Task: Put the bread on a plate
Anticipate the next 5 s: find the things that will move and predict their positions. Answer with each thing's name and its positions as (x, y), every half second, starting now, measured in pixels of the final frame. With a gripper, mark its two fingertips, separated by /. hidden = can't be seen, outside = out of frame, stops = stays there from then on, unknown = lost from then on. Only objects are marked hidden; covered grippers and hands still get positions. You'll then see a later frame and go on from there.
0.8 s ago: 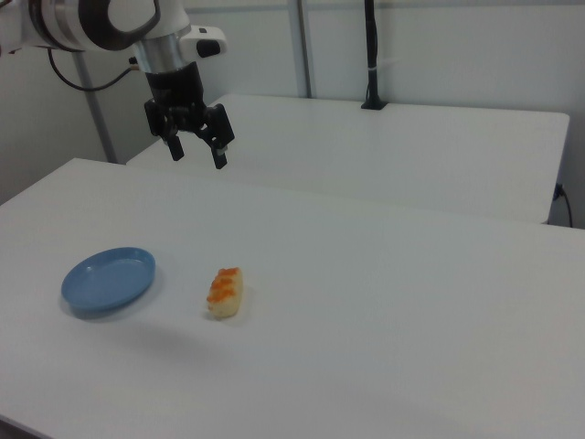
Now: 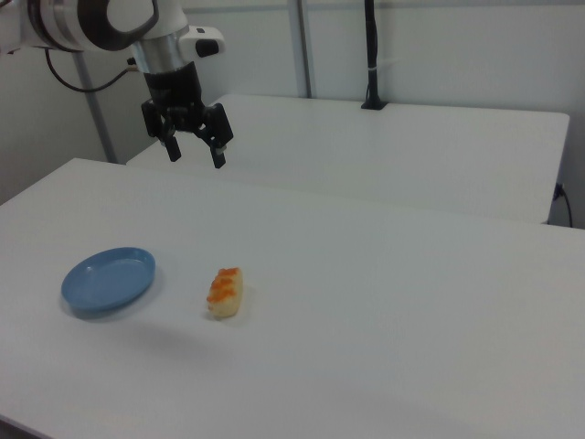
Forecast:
gripper: (221, 166)/(181, 161) (219, 169)/(179, 164) (219, 170)/(179, 164) (219, 170)/(179, 164) (213, 180)/(173, 175) (218, 207)/(176, 202) (236, 246)/(193, 249) (240, 269)/(198, 274) (242, 278)/(201, 283) (246, 289)/(206, 294) (233, 300)/(219, 302)

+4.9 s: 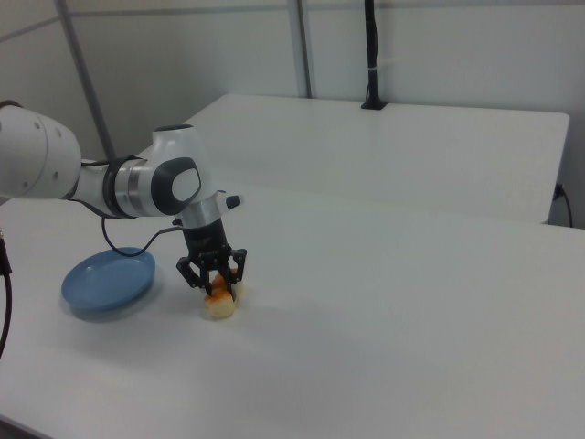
bread roll with orange topping: (224, 293) (204, 262) (178, 240) (145, 231) (112, 222) (98, 233) (100, 259) (104, 273) (107, 282) stops
gripper: (235, 300)/(217, 303) (219, 277)/(208, 278) (186, 226)/(174, 227) (141, 181)/(130, 180) (102, 217)/(91, 216) (100, 244)/(90, 243) (105, 267)/(96, 265) (116, 275)/(97, 272) (122, 261)/(93, 257) (160, 179)/(126, 180) (216, 158)/(179, 155)

